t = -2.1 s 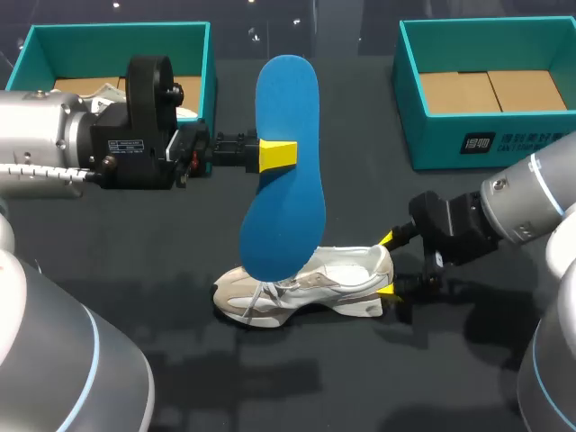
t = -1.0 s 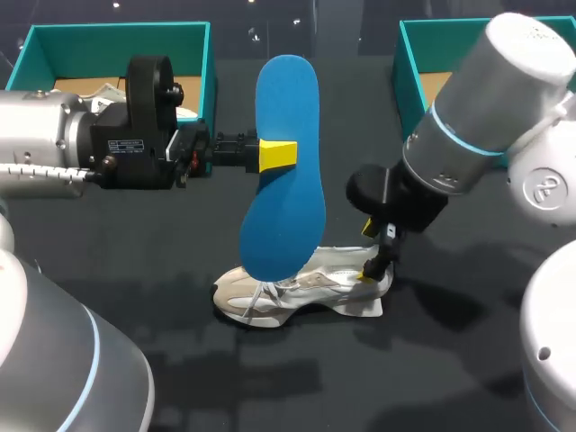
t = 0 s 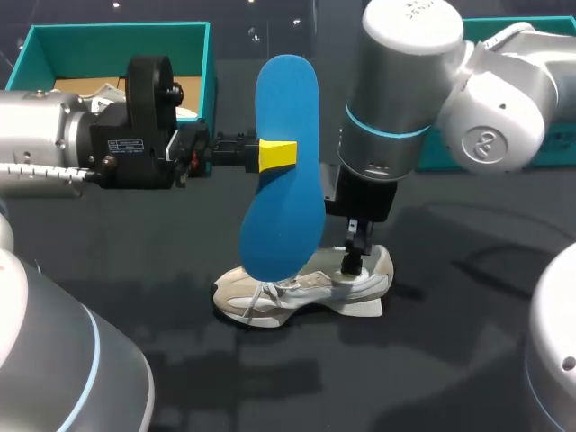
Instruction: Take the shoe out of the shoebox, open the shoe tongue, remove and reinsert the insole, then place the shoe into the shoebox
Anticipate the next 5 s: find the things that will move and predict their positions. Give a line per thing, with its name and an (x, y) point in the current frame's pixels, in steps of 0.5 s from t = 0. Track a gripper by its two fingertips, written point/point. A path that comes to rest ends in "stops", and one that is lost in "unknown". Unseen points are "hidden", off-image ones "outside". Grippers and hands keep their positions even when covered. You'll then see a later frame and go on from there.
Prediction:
white and beige sneaker: (304, 287) (304, 287) (304, 287) (303, 286) (302, 283) (300, 279) (298, 270) (298, 258) (300, 254) (307, 251) (314, 248)
robot's right gripper: (348, 278)/(353, 236) (337, 266)/(339, 224) (333, 272)/(335, 232) (335, 277)/(335, 239) (334, 273)/(333, 250) (330, 264)/(330, 262) (330, 254)/(330, 253) (333, 253)/(334, 251) (335, 251)/(336, 250) (339, 254)/(341, 253) (346, 255)/(349, 254)

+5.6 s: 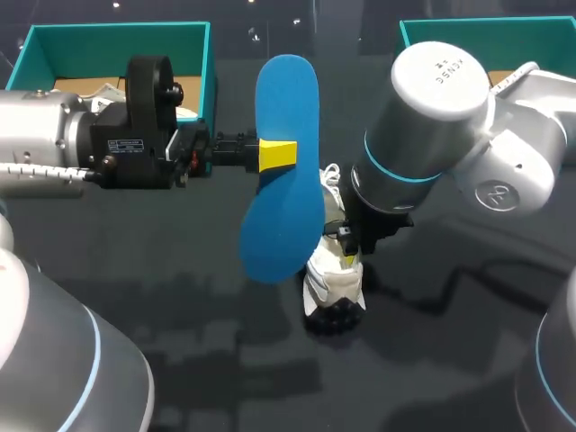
blue and black insole: (285, 172) (285, 172) (285, 172) (285, 172) (285, 172) (285, 172) (285, 172) (286, 160) (294, 136) (308, 115) (319, 121)
robot's left gripper: (296, 150)/(296, 152) (296, 150)/(296, 152) (296, 150)/(296, 152) (296, 150)/(296, 152) (296, 150)/(296, 152) (296, 150)/(296, 152) (296, 150)/(296, 152) (297, 148)/(297, 150) (299, 128)/(299, 132) (316, 120)/(316, 124) (324, 132)/(324, 135)
robot's right gripper: (348, 258)/(350, 258) (351, 264)/(353, 264) (348, 269)/(350, 269) (332, 268)/(356, 267) (324, 248)/(367, 243) (335, 241)/(375, 238) (352, 206)/(385, 211) (363, 188)/(390, 198) (393, 161)/(407, 181) (404, 147)/(412, 173) (410, 127)/(409, 160)

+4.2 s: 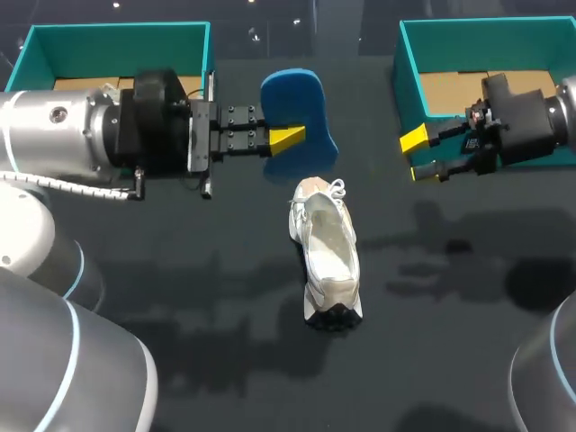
blue and black insole: (298, 126) (312, 118) (320, 123) (326, 129) (335, 135) (342, 140) stops
robot's left gripper: (305, 127)/(306, 131) (320, 118)/(320, 122) (328, 145)/(328, 148) (331, 144)/(331, 147) (340, 160)/(339, 162) (350, 160)/(350, 162) (350, 165)/(350, 167) (351, 165)/(350, 167) (353, 164)/(352, 166) stops
robot's right gripper: (401, 147)/(411, 173) (404, 146)/(412, 173) (409, 120)/(405, 156) (402, 121)/(396, 158) (388, 118)/(381, 157) (370, 120)/(366, 160) (359, 127)/(358, 150) (349, 130)/(348, 149) (343, 134)/(342, 150) (341, 139)/(340, 151) (339, 142)/(338, 149)

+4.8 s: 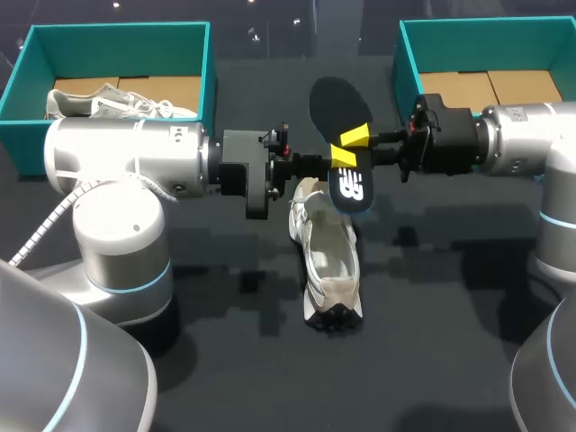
robot's left gripper: (355, 164)/(355, 166) (356, 165)/(355, 167) (343, 145)/(338, 168) (295, 122)/(280, 162) (278, 103)/(261, 143) (273, 53)/(239, 90) (294, 45)/(247, 76) (358, 36)/(302, 65) (400, 43)/(337, 64) (395, 49)/(331, 55) (395, 64)/(333, 62)
robot's right gripper: (340, 141)/(339, 151) (337, 145)/(337, 147) (339, 149)/(339, 151) (340, 158)/(340, 160) stops

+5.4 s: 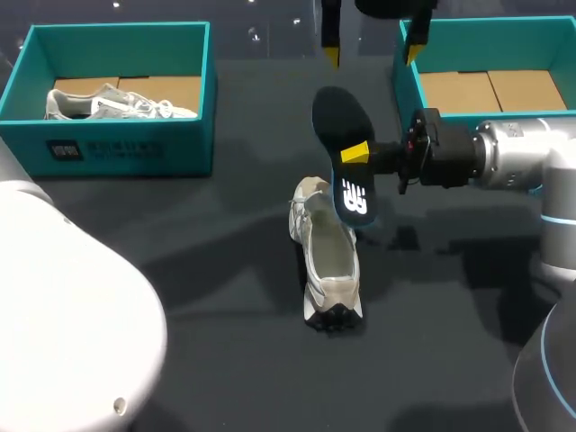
blue and black insole: (347, 155) (347, 155) (347, 155) (347, 155) (347, 155) (346, 155) (345, 156) (332, 161) (323, 164) (317, 165) (313, 166)
robot's left gripper: (401, 62)/(338, 65) (368, 68)/(307, 81) (332, 75)/(276, 100) (318, 72)/(271, 108) (300, 89)/(263, 128) (288, 93)/(265, 137) (301, 116)/(285, 161) (313, 128)/(304, 167) (318, 142)/(314, 163) (324, 145)/(321, 161) (327, 150)/(326, 156)
robot's right gripper: (340, 158)/(340, 160) (340, 158)/(340, 160) (340, 158)/(340, 160) (340, 158)/(340, 160) (340, 158)/(340, 160) (340, 158)/(340, 160) (340, 157)/(339, 160) (325, 164)/(325, 166) (316, 166)/(315, 168) (309, 167)/(309, 169) (306, 167)/(306, 169)

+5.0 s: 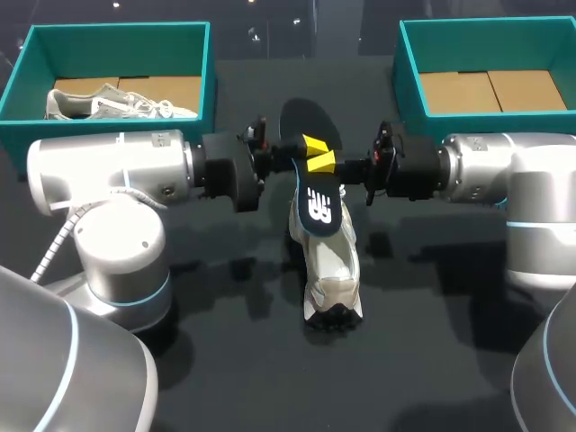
blue and black insole: (313, 166) (311, 166) (298, 180) (295, 191) (293, 203) (293, 211) (302, 225) (314, 244) (319, 252) (325, 261) (327, 260)
robot's left gripper: (327, 150)/(326, 156) (326, 152)/(326, 155) (313, 163)/(312, 166) (309, 174)/(308, 177) (314, 193)/(313, 196) (306, 197)/(305, 200) (319, 215)/(318, 218) (327, 236)/(326, 239) (329, 249)/(329, 252) (335, 257)/(335, 260) (338, 256)/(338, 260)
robot's right gripper: (306, 167)/(306, 169) (316, 161)/(313, 177) (357, 160)/(351, 192) (364, 166)/(358, 194) (397, 189)/(400, 194) (394, 194)/(406, 186) (412, 220)/(421, 194) (417, 250)/(422, 210) (414, 258)/(415, 216) (392, 263)/(393, 223) (383, 271)/(385, 232)

